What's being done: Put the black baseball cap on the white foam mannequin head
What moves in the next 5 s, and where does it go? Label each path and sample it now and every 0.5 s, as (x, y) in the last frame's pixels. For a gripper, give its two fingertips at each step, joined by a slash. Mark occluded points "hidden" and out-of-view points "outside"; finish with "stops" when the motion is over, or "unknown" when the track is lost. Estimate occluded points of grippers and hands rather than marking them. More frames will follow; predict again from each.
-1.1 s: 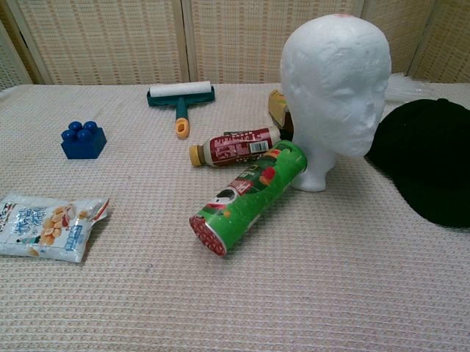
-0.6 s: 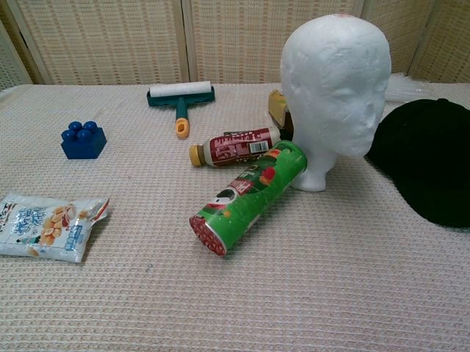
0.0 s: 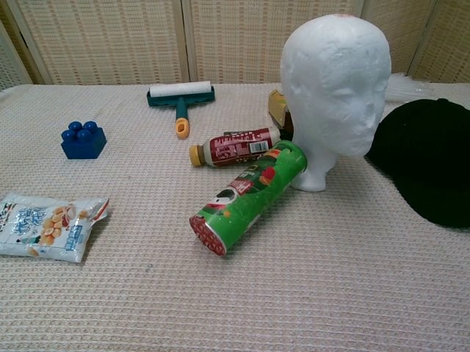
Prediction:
black baseball cap: (435, 160) (435, 160) (435, 160) (435, 160) (435, 160) (435, 160) (435, 160) (434, 157) (432, 147) (432, 132) (433, 120)

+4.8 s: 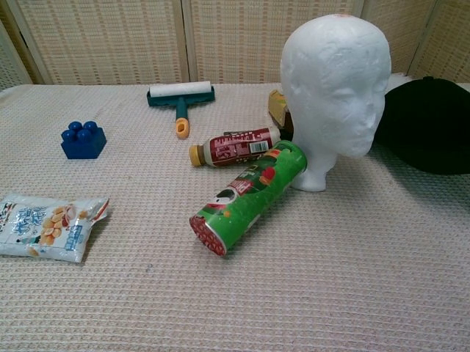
black baseball cap: (433, 125) (434, 113) (437, 106) (432, 49) (371, 8) (344, 9) (347, 29) (347, 50) (349, 66) (351, 71) (351, 71)
gripper: outside outside outside outside outside outside (406, 6)/(407, 11) (405, 49)/(406, 55) (431, 30)/(424, 111) outside outside

